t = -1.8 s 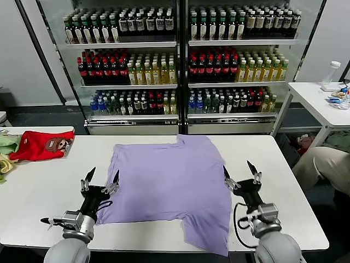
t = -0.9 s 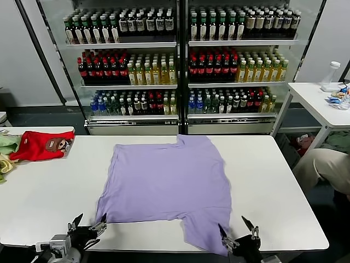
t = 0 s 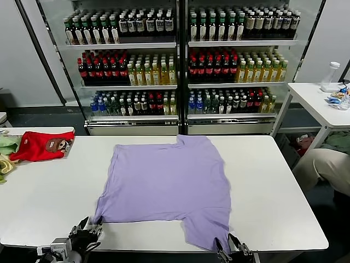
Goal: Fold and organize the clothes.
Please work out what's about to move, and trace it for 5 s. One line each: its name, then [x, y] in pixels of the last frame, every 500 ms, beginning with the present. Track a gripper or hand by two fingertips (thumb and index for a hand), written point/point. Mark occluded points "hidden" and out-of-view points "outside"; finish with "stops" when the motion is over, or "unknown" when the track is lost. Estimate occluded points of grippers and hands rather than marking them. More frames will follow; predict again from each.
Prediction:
purple t-shirt: [171, 185] [171, 186] [169, 186] [168, 185] [167, 184] [167, 183] [167, 182] [167, 182] [167, 182] [166, 184] [168, 192]
robot's left gripper: [90, 222]/[102, 221] [98, 223]/[99, 223] [87, 235]/[89, 235] [94, 214]/[95, 214] [101, 196]/[102, 196] [104, 191]/[106, 191] [90, 189]/[106, 188] [87, 205]/[109, 205] [90, 209]/[107, 208] [99, 211]/[103, 211] [97, 225]/[98, 225]
robot's right gripper: [227, 240]/[217, 242] [228, 236]/[226, 237] [236, 230]/[234, 231] [230, 202]/[229, 203] [223, 186]/[222, 186] [221, 182]/[216, 183] [224, 177]/[208, 182] [237, 197]/[216, 202] [231, 205]/[219, 208] [228, 207]/[227, 207] [239, 215]/[237, 215]

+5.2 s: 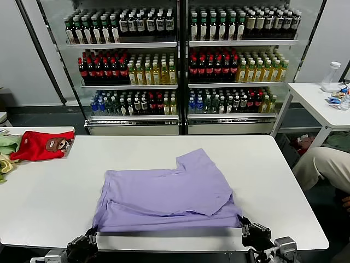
purple t-shirt: [168, 197] [168, 201] [167, 204] [167, 204] [167, 204] [167, 203] [166, 202] [165, 203] [164, 207] [163, 211] [164, 212]
human hand: [342, 200]/[343, 206] [343, 201]/[344, 207] [344, 203]/[345, 208] [346, 204]/[347, 209] [346, 204]/[347, 210] [345, 205]/[346, 210] [345, 205]/[346, 211] [341, 204]/[342, 210] [332, 200]/[334, 209] [336, 194]/[335, 204] [343, 198]/[342, 203]
robot's left gripper: [93, 227]/[96, 227] [83, 204]/[99, 203] [89, 181]/[109, 182] [90, 173]/[109, 174] [94, 171]/[112, 173] [103, 173]/[111, 174] [105, 170]/[106, 170] [105, 174]/[106, 174] [102, 179]/[103, 179] [102, 188]/[103, 188] [102, 191]/[103, 191]
robot's right gripper: [238, 218]/[236, 218] [243, 182]/[227, 185] [222, 152]/[203, 155] [212, 146]/[195, 148] [211, 150]/[194, 151] [205, 151]/[197, 152] [204, 145]/[203, 146] [214, 156]/[213, 156] [219, 173]/[218, 173] [221, 184]/[219, 184] [221, 185]/[220, 186]

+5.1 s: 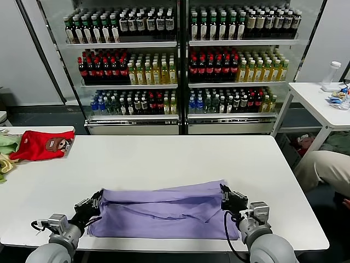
purple t-shirt: [164, 213] [165, 214] [165, 214] [165, 214] [165, 214] [164, 214] [154, 214] [114, 213] [120, 211] [132, 211] [135, 210]
human hand: [345, 199]/[343, 204] outside outside outside outside outside outside [347, 205]/[346, 214] stops
robot's left gripper: [101, 191]/[103, 191] [99, 194]/[101, 194] [98, 200]/[100, 201] [89, 202]/[104, 202] [85, 211]/[107, 208] [97, 214]/[107, 212] [94, 211]/[95, 211] [38, 200]/[40, 200] [83, 188]/[85, 188] [129, 187]/[131, 187] [145, 188]/[146, 188]
robot's right gripper: [221, 186]/[220, 186] [222, 191]/[221, 191] [221, 202]/[219, 202] [230, 206]/[216, 208] [237, 206]/[214, 208] [239, 205]/[215, 207] [238, 205]/[215, 207] [240, 203]/[216, 206] stops

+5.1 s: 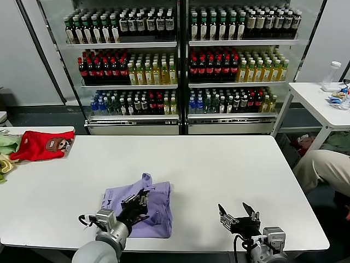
purple t-shirt: [135, 210] [136, 212] [136, 212] [136, 212] [134, 212] [112, 211] [63, 207] [108, 205] [169, 205] [178, 207] [178, 207]
robot's left gripper: [147, 188]/[150, 189] [140, 175]/[155, 177] [92, 201]/[114, 200] [94, 211]/[113, 208] [104, 210]/[111, 209] [81, 200]/[83, 200] [27, 189]/[29, 188] [128, 189]/[129, 189] [171, 166]/[181, 168] [116, 160]/[139, 165] [98, 165]/[123, 169]
robot's right gripper: [242, 205]/[218, 207] [239, 204]/[215, 206] [239, 203]/[216, 206] [239, 202]/[215, 205] [239, 203]/[216, 205] [239, 202]/[216, 205] [239, 201]/[215, 203] [245, 202]/[221, 204] [248, 201]/[224, 203] [241, 195]/[218, 197] [220, 202]/[203, 203]

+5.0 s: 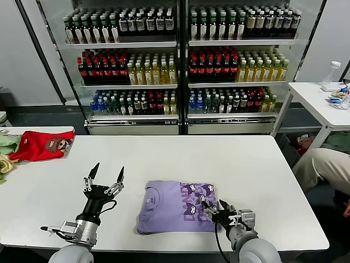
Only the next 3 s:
purple t-shirt: [178, 207] [179, 203] [185, 201] [191, 201] stops
robot's right gripper: [220, 202]/[203, 203] [208, 197]/[202, 197] [215, 181]/[213, 181] [229, 182]/[218, 182] [252, 160]/[229, 162] [264, 149]/[240, 153] [265, 145]/[241, 151]

